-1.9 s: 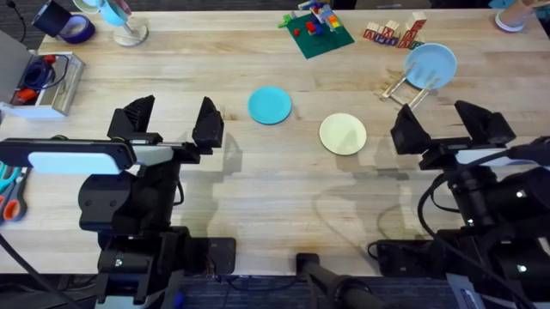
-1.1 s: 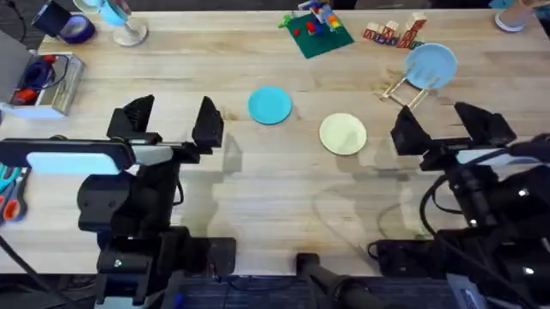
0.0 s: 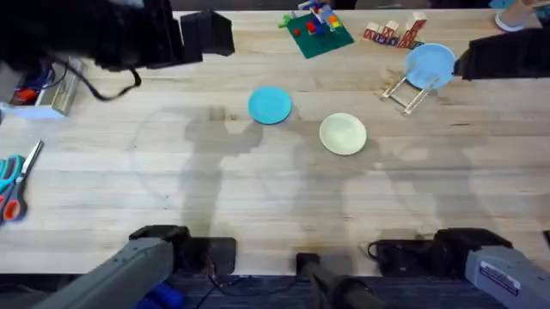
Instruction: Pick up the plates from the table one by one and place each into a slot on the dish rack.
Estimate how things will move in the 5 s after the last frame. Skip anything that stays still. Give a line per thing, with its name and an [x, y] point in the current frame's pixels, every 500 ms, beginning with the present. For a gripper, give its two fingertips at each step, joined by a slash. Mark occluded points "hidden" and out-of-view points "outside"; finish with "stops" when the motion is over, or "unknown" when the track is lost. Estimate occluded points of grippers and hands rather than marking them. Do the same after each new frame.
robot's left gripper: [175, 56]/[223, 46] [183, 55]/[228, 43] [229, 38]/[275, 28] [284, 47]/[337, 39] [319, 77]/[360, 68] [345, 81]/[345, 81] [353, 84]/[353, 84] [344, 76]/[344, 76] [344, 97]/[344, 97] [345, 95]/[345, 95] [339, 102]/[339, 102]
robot's right gripper: [462, 68]/[526, 68] [456, 72]/[516, 78] [461, 71]/[523, 79] [473, 85]/[537, 99] [474, 82]/[536, 96] stops

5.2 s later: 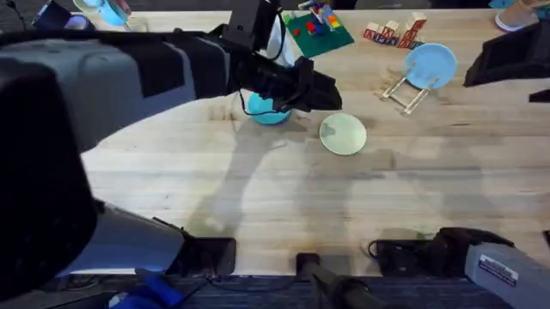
robot's left gripper: [338, 104]/[338, 104] [333, 117]/[333, 117] [330, 135]/[330, 135] stops
robot's right gripper: [474, 80]/[536, 95] [474, 80]/[536, 95] [474, 80]/[536, 95] [474, 80]/[536, 95] [471, 87]/[532, 102] [404, 115]/[442, 129] [374, 121]/[401, 134] [367, 127]/[394, 143] [360, 116]/[384, 133] [342, 118]/[363, 131] [350, 123]/[355, 126]

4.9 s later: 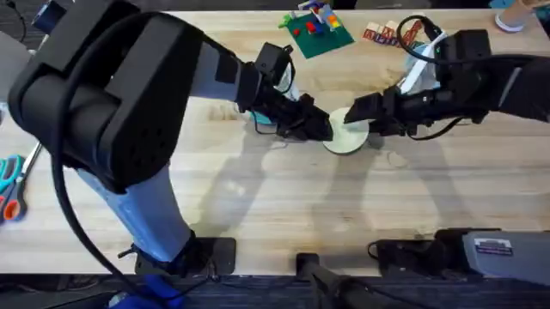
cream plate: [345, 130] [343, 129] [341, 128] [341, 121] [367, 79] [413, 61] [458, 42] [454, 48] stops
robot's left gripper: [330, 136]/[330, 136] [330, 135]/[330, 135] [321, 97]/[321, 97] [270, 68]/[281, 65] [246, 73]/[289, 64] [246, 74]/[289, 64] [246, 74]/[289, 64] [246, 74]/[289, 64] [246, 74]/[289, 64] [232, 113]/[276, 104] [208, 158]/[258, 151]
robot's right gripper: [348, 121]/[357, 128] [352, 124]/[352, 124] [350, 124]/[350, 124] [351, 117]/[351, 117] [377, 74]/[377, 74] [429, 32]/[429, 32] [473, 31]/[473, 31] [465, 38]/[465, 38] [467, 41]/[467, 41] [466, 44]/[466, 44] [462, 45]/[462, 45]

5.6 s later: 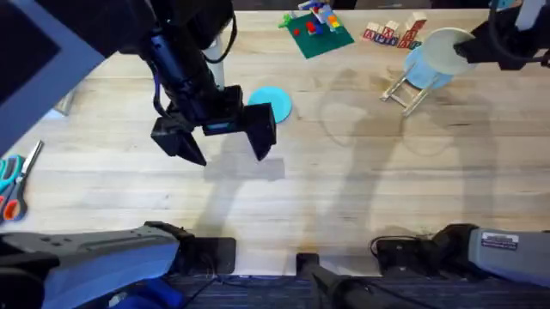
cream plate: [450, 52] [444, 56] [438, 60] [432, 66] [427, 71] stops
robot's left gripper: [207, 160]/[257, 153] [207, 160]/[257, 153] [207, 160]/[257, 153] [207, 160]/[257, 153] [207, 160]/[257, 153] [207, 160]/[257, 153] [207, 160]/[257, 153] [207, 160]/[257, 153] [202, 167]/[253, 162] [209, 155]/[258, 152] [240, 89]/[283, 84]
robot's right gripper: [458, 44]/[459, 44] [453, 48]/[453, 47] [447, 53]/[447, 53] [438, 63]/[439, 63] [436, 65]/[440, 60] [433, 59]/[438, 54] [455, 37]/[469, 22] [439, 42]/outside [414, 34]/outside [412, 33]/[449, 1] [412, 57]/[446, 30]

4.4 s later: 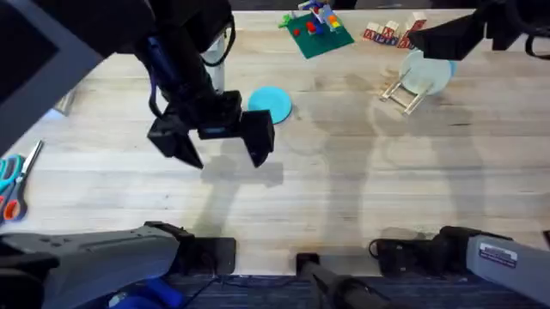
robot's left gripper: [204, 164]/[254, 160] [235, 103]/[279, 98] [247, 65]/[291, 59] [240, 66]/[283, 59] [169, 37]/[214, 24] [205, 32]/[220, 27] [240, 27]/[240, 27] [244, 41]/[244, 41] [247, 51]/[247, 51] [246, 57]/[246, 57] [245, 62]/[245, 62]
robot's right gripper: [413, 32]/outside [412, 53]/[446, 26] [423, 59]/[463, 36] [425, 68]/[465, 46] [424, 68]/[463, 47] stops

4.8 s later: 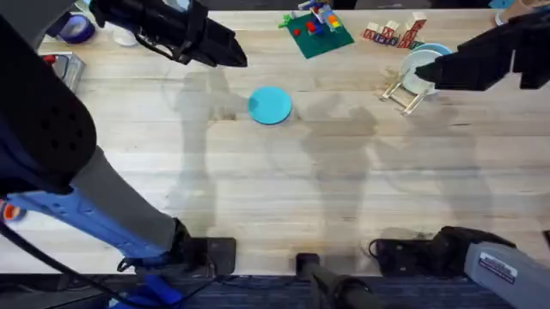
robot's left gripper: [244, 60]/[244, 60] [256, 72]/[256, 72] [256, 77]/[256, 77] [247, 72]/[247, 72] [247, 71]/[247, 71] [251, 92]/[251, 92] [255, 109]/[255, 109] stops
robot's right gripper: [421, 68]/[460, 48] [421, 68]/[460, 48] [421, 68]/[460, 48] [421, 67]/[460, 48] [421, 67]/[460, 48] [421, 67]/[460, 48] [421, 67]/[460, 48] [421, 66]/[460, 49] [403, 61]/[431, 61] [341, 54]/[360, 65] [295, 68]/[316, 79]

